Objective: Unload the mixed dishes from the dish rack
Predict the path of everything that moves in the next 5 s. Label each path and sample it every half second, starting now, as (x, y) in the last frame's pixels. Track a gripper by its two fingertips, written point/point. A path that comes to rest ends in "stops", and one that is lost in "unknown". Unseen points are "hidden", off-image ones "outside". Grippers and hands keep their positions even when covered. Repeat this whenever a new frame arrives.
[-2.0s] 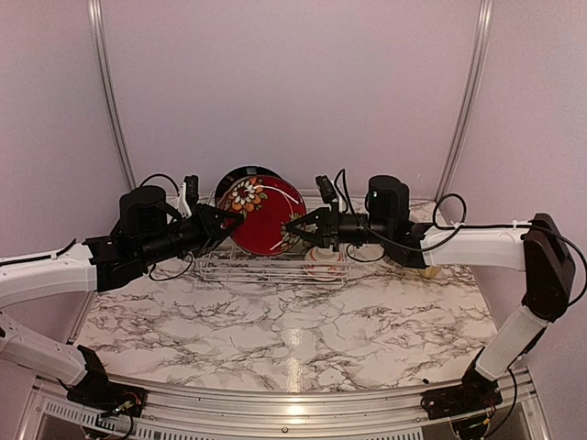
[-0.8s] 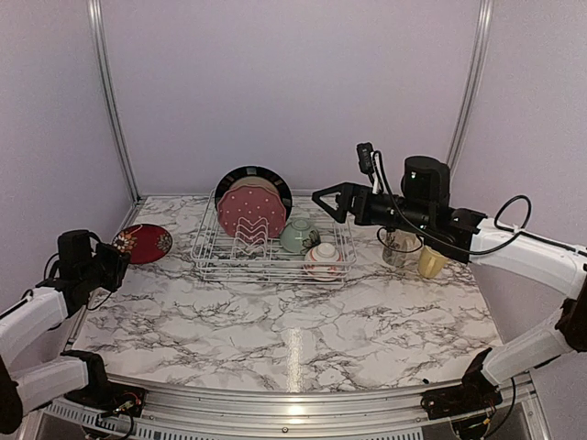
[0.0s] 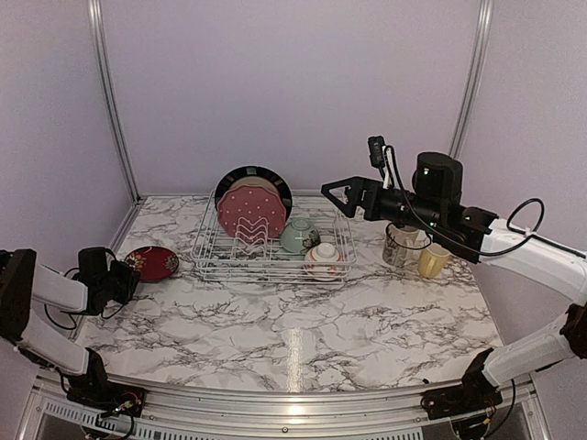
pink polka-dot plate: (251, 214) (251, 214) (251, 214) (251, 214) (251, 214) (251, 214) (251, 214) (251, 214) (251, 214) (251, 214) (259, 204)
robot's left gripper: (137, 274)/(138, 273) (134, 284)/(136, 271) (119, 291)/(127, 261) (115, 273)/(124, 242) (135, 263)/(142, 233) (147, 262)/(153, 233) (150, 264)/(156, 235) (151, 264)/(157, 234) (151, 263)/(158, 234) (149, 262)/(156, 233) (148, 260)/(155, 230)
robot's right gripper: (323, 189)/(345, 191) (321, 193)/(343, 195) (319, 197)/(341, 197) (295, 208)/(321, 199) (279, 212)/(298, 195) (270, 211)/(284, 195) (264, 210)/(274, 197) (265, 202)/(269, 197) (265, 202)/(268, 198) (265, 202)/(268, 198) (274, 194)/(276, 191)

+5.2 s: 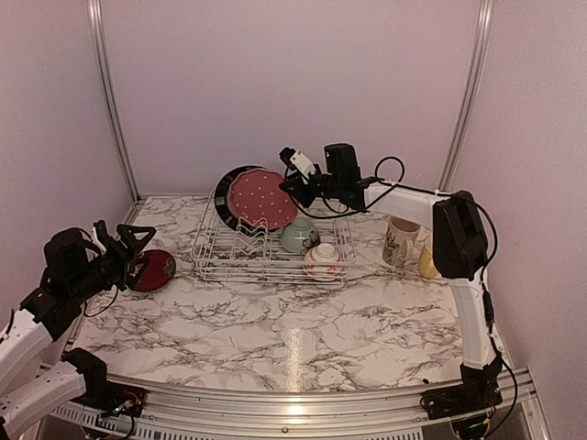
pink polka-dot plate: (262, 199) (261, 175) (266, 180) (269, 191) (255, 191) (243, 197) (229, 208) (152, 226) (130, 242) (144, 228) (159, 210)
robot's left gripper: (148, 260)/(154, 230) (150, 261)/(156, 232) (170, 246)/(174, 218) (215, 222)/(223, 197) (225, 213)/(233, 193) (225, 208)/(228, 198) (210, 216)/(212, 210) (128, 236)/(129, 229) (116, 256)/(116, 249) (131, 235)/(132, 229) (148, 218)/(149, 212)
robot's right gripper: (280, 186)/(283, 183) (283, 163)/(287, 161) (293, 176)/(297, 177) (298, 188)/(301, 191) (285, 189)/(287, 192) (275, 196)/(277, 200) (271, 190)/(277, 202) (291, 167)/(303, 181) (301, 162)/(316, 173) (300, 165)/(316, 175) (307, 164)/(325, 173)

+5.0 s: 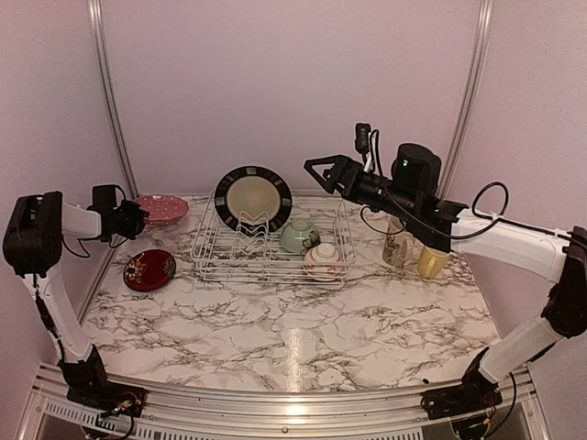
pink polka-dot plate: (159, 210) (166, 213) (167, 216) (167, 222) stops
robot's left gripper: (147, 218)/(148, 212) (155, 222)/(157, 216) (153, 224)/(155, 217) (146, 238)/(153, 222) (118, 216)/(133, 192) (132, 225)/(150, 200) (146, 239)/(158, 215) (146, 244)/(158, 219) (144, 241)/(156, 215) (146, 240)/(158, 214) (149, 242)/(161, 216)
robot's right gripper: (307, 164)/(325, 172) (308, 165)/(326, 174) (309, 165)/(327, 174) (306, 168)/(324, 176) (288, 179)/(311, 176) (288, 189)/(305, 171) (280, 189)/(290, 172) (274, 192)/(279, 183) (269, 189)/(273, 182) (267, 185)/(268, 185) (271, 181)/(272, 181)

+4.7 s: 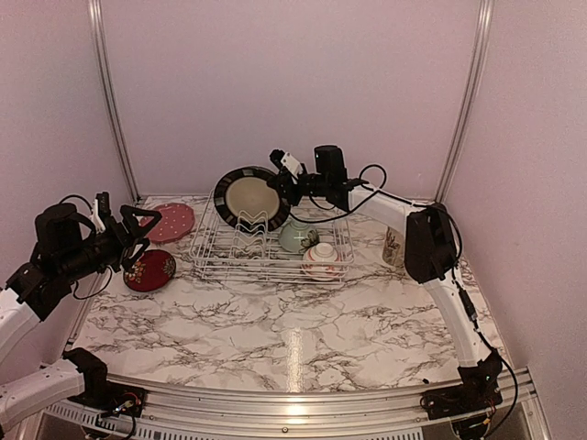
cream plate with dark striped rim: (252, 200) (259, 181) (266, 166) (269, 175) (261, 201) (245, 195) (230, 210) (181, 275) (172, 324) (173, 327) (174, 329)
robot's left gripper: (148, 241)/(160, 215) (150, 242)/(162, 216) (151, 242)/(163, 217) (161, 238)/(170, 210) (197, 241)/(207, 215) (209, 224)/(216, 204) (117, 217)/(132, 184) (77, 199)/(98, 168) (98, 205)/(120, 177) (106, 205)/(128, 177) (112, 204)/(135, 178)
robot's right gripper: (268, 185)/(269, 184) (274, 177)/(274, 177) (285, 141)/(286, 141) (299, 170)/(299, 170) (292, 194)/(292, 194) (281, 190)/(281, 191) (269, 201)/(269, 202) (208, 266)/(209, 267) (202, 312)/(203, 312) (200, 317)/(203, 319) (197, 311)/(220, 322)

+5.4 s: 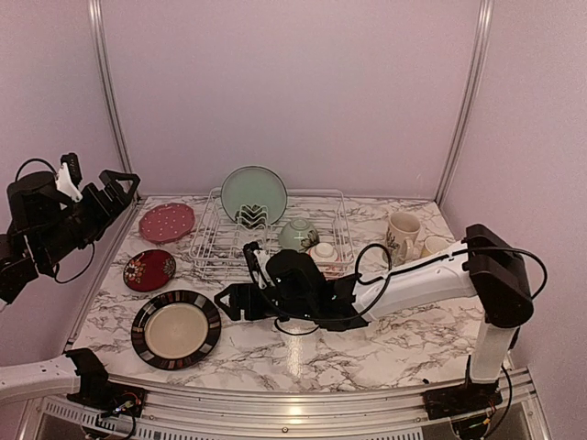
pale green flower plate: (254, 197) (254, 197) (254, 197) (254, 197) (254, 197) (254, 197) (252, 197) (260, 192) (270, 188) (271, 183) (273, 173)
robot's left gripper: (116, 205)/(138, 179) (131, 211)/(154, 186) (161, 223)/(182, 199) (163, 227)/(183, 203) (163, 225)/(182, 201) (163, 225)/(182, 201) (164, 229)/(183, 205) (164, 229)/(183, 204) (172, 228)/(191, 204) (173, 229)/(192, 204) (178, 228)/(197, 203)
robot's right gripper: (215, 299)/(242, 296) (260, 222)/(287, 208) (271, 189)/(296, 177) (274, 192)/(293, 179) (265, 189)/(284, 174) (267, 189)/(276, 181) (273, 182)/(273, 182) (282, 182)/(283, 182) (289, 178)/(290, 178) (295, 173)/(295, 173) (299, 168)/(300, 168)

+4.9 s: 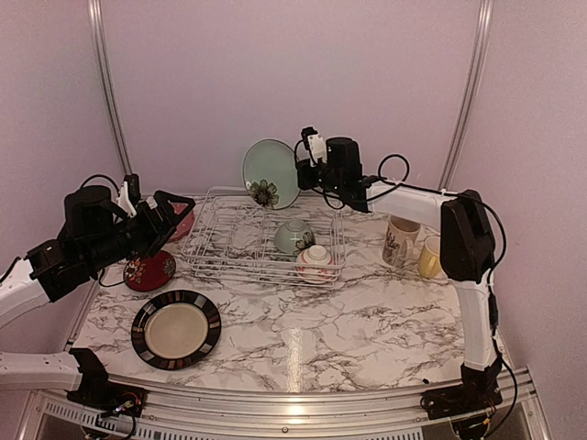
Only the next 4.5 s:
pale green flower plate: (272, 174) (274, 171) (263, 185) (236, 190) (229, 199) (223, 210) (216, 223) stops
robot's left gripper: (175, 227)/(193, 203) (195, 229)/(214, 205) (211, 221)/(226, 196) (209, 210)/(220, 189) (195, 200)/(199, 190) (196, 202)/(198, 199) (191, 231)/(193, 228) (190, 228)/(191, 224) (191, 222)/(192, 218) (187, 226)/(188, 223)
robot's right gripper: (297, 165)/(297, 165) (306, 168)/(306, 168) (298, 187)/(298, 187) (274, 189)/(275, 189) (268, 186)/(268, 186) (264, 192)/(264, 192) (261, 185)/(269, 196) (253, 191)/(264, 206) (243, 203)/(247, 214) (237, 223)/(238, 225)

